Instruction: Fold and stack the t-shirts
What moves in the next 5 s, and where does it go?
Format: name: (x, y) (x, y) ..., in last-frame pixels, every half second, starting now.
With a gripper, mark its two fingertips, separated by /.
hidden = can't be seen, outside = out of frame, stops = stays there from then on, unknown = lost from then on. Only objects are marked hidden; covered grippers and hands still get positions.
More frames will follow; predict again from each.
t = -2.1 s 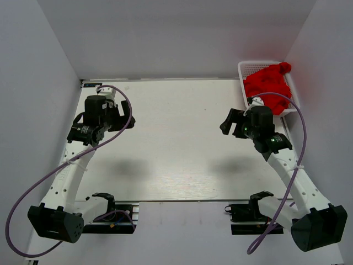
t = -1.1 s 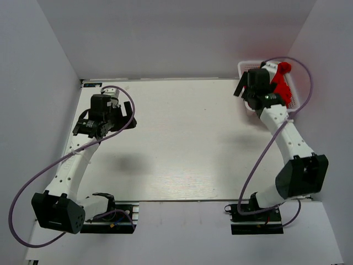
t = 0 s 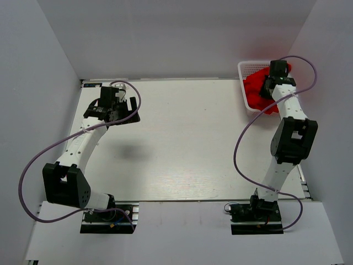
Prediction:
red t-shirt: (267, 92) (267, 81) (233, 73) (180, 98) (166, 141) (169, 141) (172, 143) stops
robot's left gripper: (122, 121)/(139, 119) (123, 119)/(140, 117) (119, 116)/(137, 114) (108, 120)/(127, 117) (104, 129)/(124, 125) (105, 131)/(125, 127) (108, 131)/(127, 126) (115, 134)/(133, 129) (130, 138)/(145, 133) (136, 143)/(146, 140) (145, 142)/(148, 141)
robot's right gripper: (265, 97)/(265, 97) (271, 69)/(272, 69) (243, 38)/(243, 37) (188, 67)/(189, 67) (175, 135)/(183, 131) (187, 120)/(202, 115) (194, 121)/(210, 117) (196, 131)/(213, 128) (199, 139)/(216, 137) (202, 155)/(218, 152) (198, 158)/(212, 152)

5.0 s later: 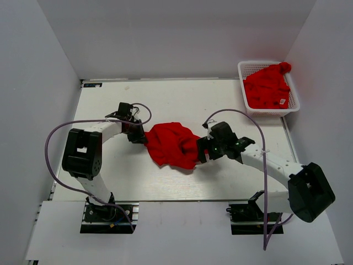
red t-shirt: (174, 145) (174, 132) (175, 109) (180, 101) (182, 106) (179, 107) (184, 132) (184, 132) (183, 131) (180, 129) (178, 126)
robot's left gripper: (145, 142)/(148, 141) (146, 129)/(146, 129) (118, 69)/(118, 69) (90, 61)/(90, 61) (116, 57)/(116, 57) (126, 109)/(126, 109) (119, 131)/(136, 126) (126, 140)/(142, 135) (127, 151)/(143, 146) (130, 164)/(146, 158) (122, 154)/(139, 147)
robot's right gripper: (198, 158)/(212, 152) (196, 141)/(196, 141) (228, 91)/(228, 91) (270, 89)/(270, 89) (234, 82)/(234, 82) (226, 121)/(229, 121) (221, 139)/(239, 139) (210, 148)/(226, 149) (208, 147)/(223, 150) (210, 124)/(225, 126) (212, 110)/(228, 110)

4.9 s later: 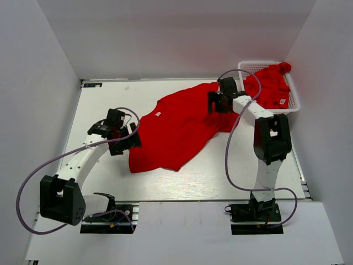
red t-shirt: (178, 126) (178, 126) (181, 125) (184, 123) (189, 116) (189, 113) (189, 112) (190, 111) (190, 110) (197, 96) (213, 110)
robot's left gripper: (124, 153)/(141, 147) (125, 166)/(139, 161) (134, 167)/(137, 165) (151, 134)/(151, 134) (160, 95)/(160, 95) (160, 85)/(160, 85) (159, 84)/(159, 84) (159, 85)/(159, 85) (154, 78)/(154, 78) (137, 36)/(137, 36) (81, 12)/(81, 12)
robot's right gripper: (210, 112)/(225, 111) (218, 122)/(235, 122) (220, 131)/(237, 130) (214, 155)/(229, 153) (191, 165)/(203, 156) (171, 159)/(186, 156) (158, 149)/(173, 153) (169, 147)/(170, 148) (195, 146)/(195, 146) (229, 105)/(229, 105) (249, 60)/(249, 60)

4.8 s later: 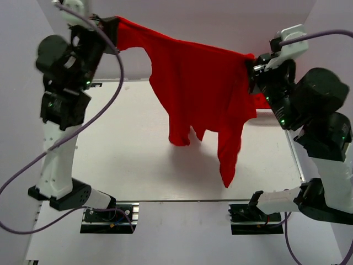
red t-shirt: (201, 88) (228, 140) (227, 160) (174, 158) (171, 157) stops
robot's left gripper: (114, 16)/(114, 16) outside (101, 36)/(101, 36) (105, 78)/(112, 76) (129, 98)/(148, 95) (159, 153)/(175, 158) (156, 162)/(173, 168) (165, 162)/(171, 164) (167, 153)/(167, 153) (153, 144)/(153, 144) (143, 136)/(143, 136)
robot's right gripper: (248, 58)/(248, 58) (272, 79)/(272, 79) (191, 101)/(191, 101) (141, 124)/(151, 114) (183, 118)/(200, 116) (225, 154)/(241, 161) (232, 155)/(248, 165) (234, 158)/(250, 168) (233, 163)/(248, 173) (233, 167)/(248, 178) (233, 172)/(249, 181)

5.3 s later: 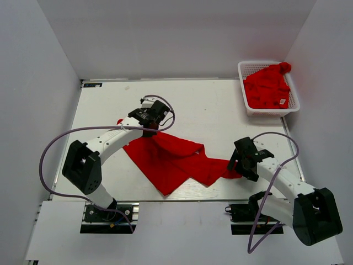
red t-shirt: (171, 157) (171, 156) (175, 141) (183, 114) (184, 116) (184, 148) (180, 155) (172, 141) (169, 136) (167, 137) (170, 143)
robot's left gripper: (143, 133)/(143, 133) (145, 132)/(145, 132) (134, 95)/(134, 95) (80, 54)/(80, 54) (7, 51)/(7, 51) (58, 55)/(58, 55) (111, 96)/(111, 96) (101, 95)/(117, 91) (125, 95)/(140, 93) (127, 112)/(141, 109) (119, 155)/(135, 148)
robot's right gripper: (232, 170)/(248, 177) (235, 168)/(235, 168) (254, 124)/(254, 124) (305, 80)/(305, 80) outside (333, 79)/(333, 79) (236, 89)/(236, 89) (211, 81)/(227, 80) (196, 128)/(210, 125) (192, 159)/(206, 159) (203, 132)/(218, 134)

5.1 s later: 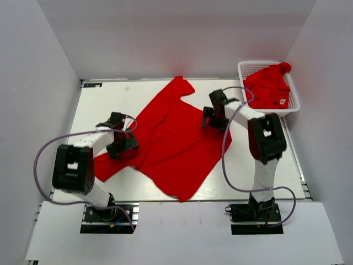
red t-shirt: (170, 144) (181, 137) (181, 137) (181, 137) (180, 135) (178, 132) (177, 129) stops
robot's left gripper: (120, 158)/(136, 150) (138, 136)/(154, 131) (145, 120)/(161, 118) (147, 119)/(162, 118) (132, 125)/(147, 120) (140, 107)/(156, 105) (147, 105)/(162, 107) (150, 113)/(160, 115) (154, 112)/(154, 112) (143, 108)/(143, 108) (124, 113)/(124, 113)
robot's right gripper: (204, 129)/(219, 132) (210, 110)/(224, 109) (209, 124)/(225, 124) (213, 154)/(230, 155) (215, 132)/(230, 133) (217, 123)/(232, 123) (215, 136)/(231, 137) (215, 143)/(230, 145) (217, 145)/(233, 147) (219, 143)/(235, 147) (222, 143)/(237, 147)

